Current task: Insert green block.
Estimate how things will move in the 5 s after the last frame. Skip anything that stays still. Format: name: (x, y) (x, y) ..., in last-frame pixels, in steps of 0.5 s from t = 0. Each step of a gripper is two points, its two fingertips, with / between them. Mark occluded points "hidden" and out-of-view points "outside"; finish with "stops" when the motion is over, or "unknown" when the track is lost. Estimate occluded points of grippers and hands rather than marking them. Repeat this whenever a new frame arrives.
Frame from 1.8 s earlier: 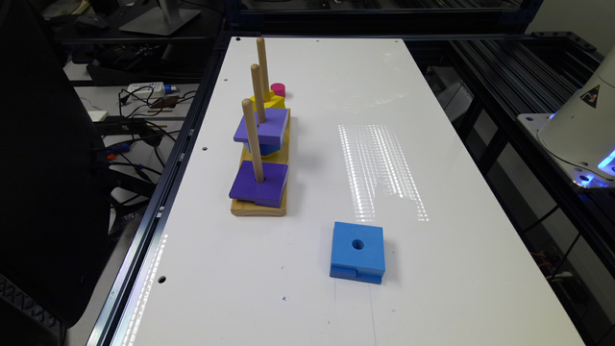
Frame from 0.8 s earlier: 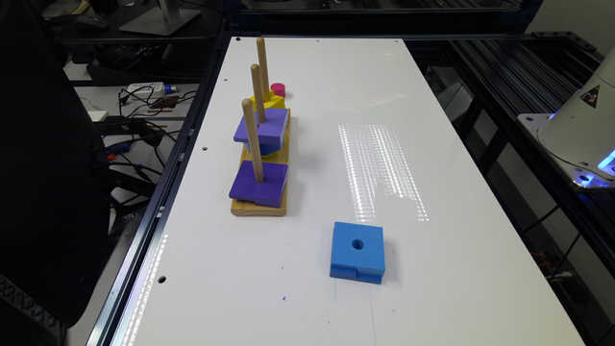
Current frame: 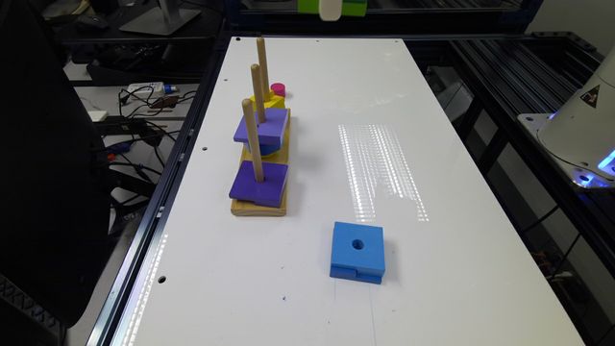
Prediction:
green square block: (332, 2) (310, 22) (292, 48) (287, 55) (283, 62) (279, 67) (279, 67) (278, 66) (273, 66) (265, 65) (241, 72)
white robot gripper: (330, 18)/(332, 0) (306, 51)/(309, 23) (288, 78)/(293, 48) (284, 84)/(289, 54) (279, 91)/(284, 60) (275, 96)/(281, 65) (275, 96)/(281, 65) (275, 95)/(281, 64) (270, 95)/(276, 64) (261, 94)/(269, 63) (235, 100)/(245, 69)

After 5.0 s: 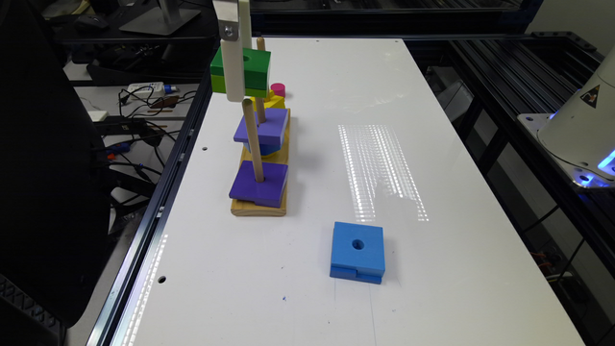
green square block: (241, 72) (244, 75) (246, 79) (249, 84) (250, 90) stops
white robot gripper: (235, 100)/(245, 69) (239, 104)/(248, 72) (242, 107)/(251, 76) (245, 113)/(254, 81) (247, 119)/(255, 87) stops

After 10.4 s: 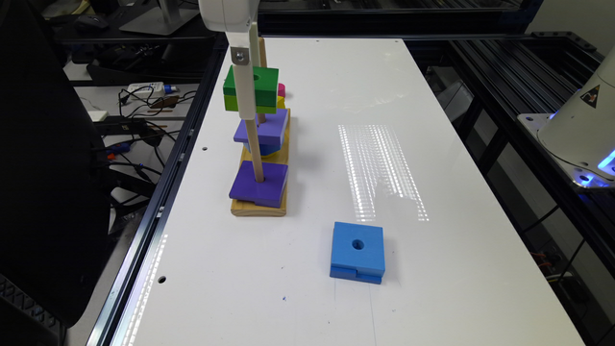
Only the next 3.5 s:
green square block: (251, 88) (250, 95) (249, 101) (248, 106) (248, 106) (250, 115) (251, 127) (251, 127)
white robot gripper: (248, 117)/(256, 86) (247, 123)/(255, 92) (246, 129)/(254, 98) (245, 134)/(254, 103) (245, 135)/(254, 104) (247, 144)/(255, 113) (248, 155)/(257, 124) (248, 155)/(257, 124)

